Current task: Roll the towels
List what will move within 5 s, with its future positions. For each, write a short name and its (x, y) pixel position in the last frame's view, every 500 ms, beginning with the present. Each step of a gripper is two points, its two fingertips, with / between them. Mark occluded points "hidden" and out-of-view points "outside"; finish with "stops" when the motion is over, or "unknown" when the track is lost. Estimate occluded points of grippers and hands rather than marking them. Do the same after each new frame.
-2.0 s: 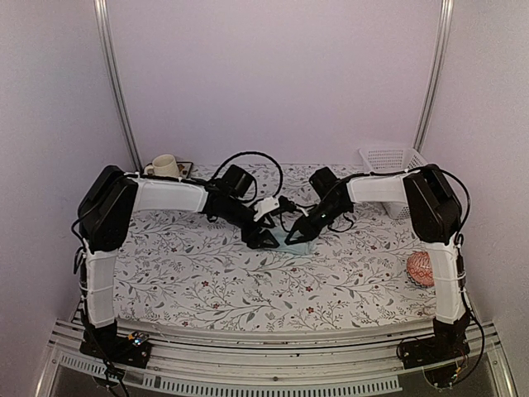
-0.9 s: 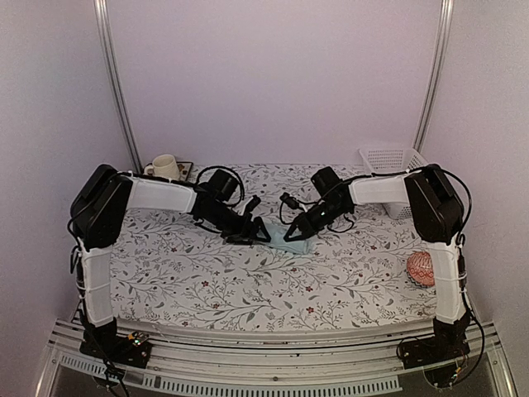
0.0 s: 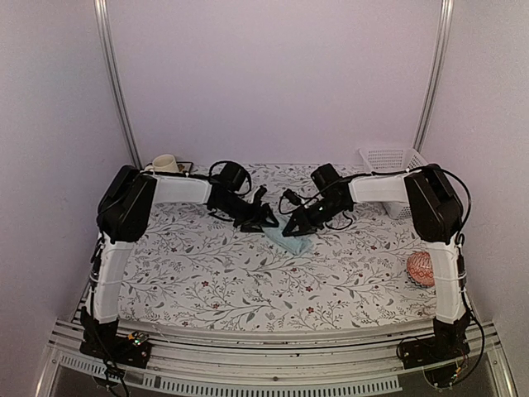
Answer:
light blue towel: (288, 236) (288, 236) (289, 235) (291, 235) (292, 235) (293, 234) (293, 232) (314, 188) (318, 178) (315, 184) (282, 221)
robot's left gripper: (265, 230)/(278, 226) (268, 228)/(279, 226) (269, 228)/(280, 226) (269, 228)/(281, 226) (274, 228)/(286, 227) (275, 228)/(286, 227) (267, 223)/(284, 222) (236, 173)/(258, 170) (250, 190)/(270, 185) (251, 203)/(273, 195) (242, 223)/(265, 214)
robot's right gripper: (284, 235)/(288, 235) (282, 230)/(290, 231) (291, 221)/(303, 222) (291, 227)/(303, 229) (287, 234)/(298, 237) (289, 237)/(294, 239) (292, 234)/(294, 234) (314, 191)/(317, 191) (321, 183)/(323, 184) (319, 183)/(322, 182) (282, 223)/(284, 222)

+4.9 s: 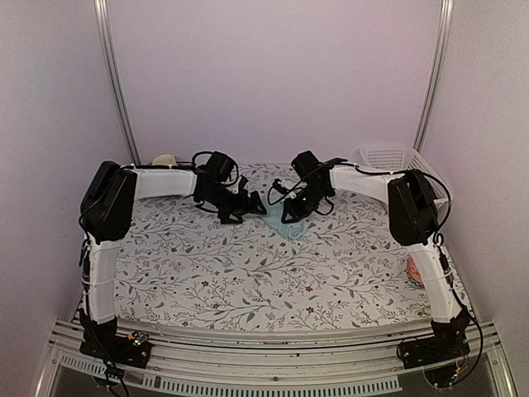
light blue towel: (283, 220) (275, 225) (270, 229) (271, 229) (272, 229) (271, 230) (271, 231) (270, 232) (296, 198) (351, 147) (381, 144)
robot's left gripper: (242, 221)/(265, 213) (247, 223)/(268, 213) (251, 227)/(268, 217) (251, 228)/(268, 217) (252, 228)/(269, 218) (254, 228)/(271, 217) (261, 228)/(276, 216) (263, 229)/(278, 217) (244, 186)/(259, 173) (236, 197)/(252, 185) (231, 204)/(249, 194)
robot's right gripper: (284, 223)/(287, 221) (273, 227)/(276, 226) (269, 229)/(274, 228) (269, 227)/(279, 227) (278, 223)/(289, 225) (275, 227)/(286, 231) (270, 229)/(279, 234) (272, 233)/(273, 235) (295, 205)/(297, 206) (355, 150)/(357, 151) (387, 147)/(390, 147)

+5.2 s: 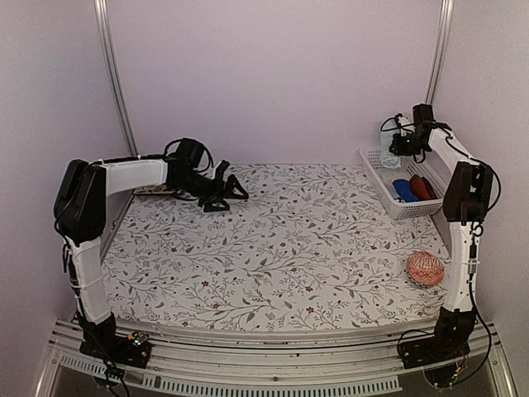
light blue towel: (392, 143) (388, 162) (386, 170) (385, 178) (386, 183) stops
white plastic basket: (403, 183) (403, 183) (403, 186) (405, 192) (406, 197) stops
dark blue rolled towel: (405, 191) (405, 191) (407, 196) (411, 204) (414, 209) stops
dark red rolled towel: (422, 189) (422, 189) (424, 192) (426, 199) (428, 203) stops
robot's right gripper: (391, 149)/(393, 150) (387, 165)/(389, 165) (384, 176)/(387, 176) (386, 193)/(389, 193) (379, 195)/(388, 194) (378, 191)/(390, 189) (382, 177)/(393, 176) (381, 182)/(388, 182) (377, 187)/(383, 187) (381, 162)/(396, 161) (381, 175)/(403, 175)

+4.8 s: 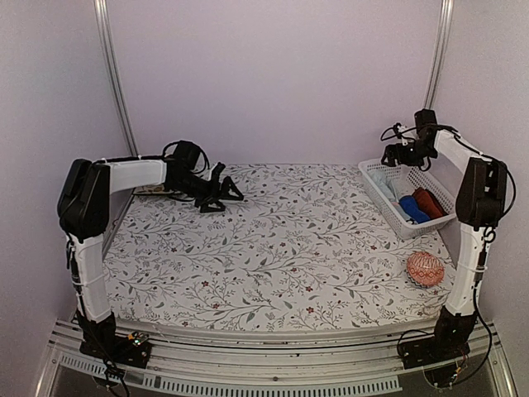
robot's left gripper: (225, 209)/(242, 198) (215, 193)/(234, 185) (214, 193)/(233, 184) (214, 198)/(234, 189) (215, 199)/(234, 190) (216, 201)/(235, 192) (218, 203)/(237, 194) (225, 206)/(244, 196) stops
robot's right gripper: (382, 162)/(403, 162) (379, 182)/(400, 181) (375, 182)/(393, 180) (374, 191)/(388, 188) (375, 194)/(381, 192) (376, 193)/(381, 194) (374, 196)/(377, 197) (372, 195)/(381, 199) (381, 179)/(394, 181) (374, 175)/(379, 176) (368, 187)/(373, 188)

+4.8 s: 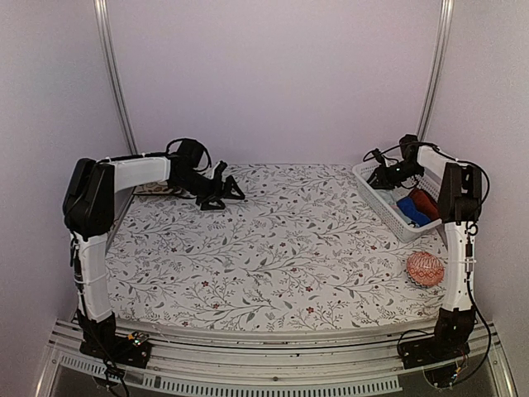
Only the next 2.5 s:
robot's left gripper: (226, 207)/(244, 198) (225, 209)/(244, 200) (225, 211)/(244, 202) (207, 195)/(228, 190) (175, 156)/(199, 155) (163, 183)/(188, 187)
robot's right gripper: (366, 185)/(371, 187) (372, 189)/(378, 189) (377, 187)/(386, 189) (386, 159)/(406, 160) (384, 170)/(406, 167) (390, 191)/(414, 184)

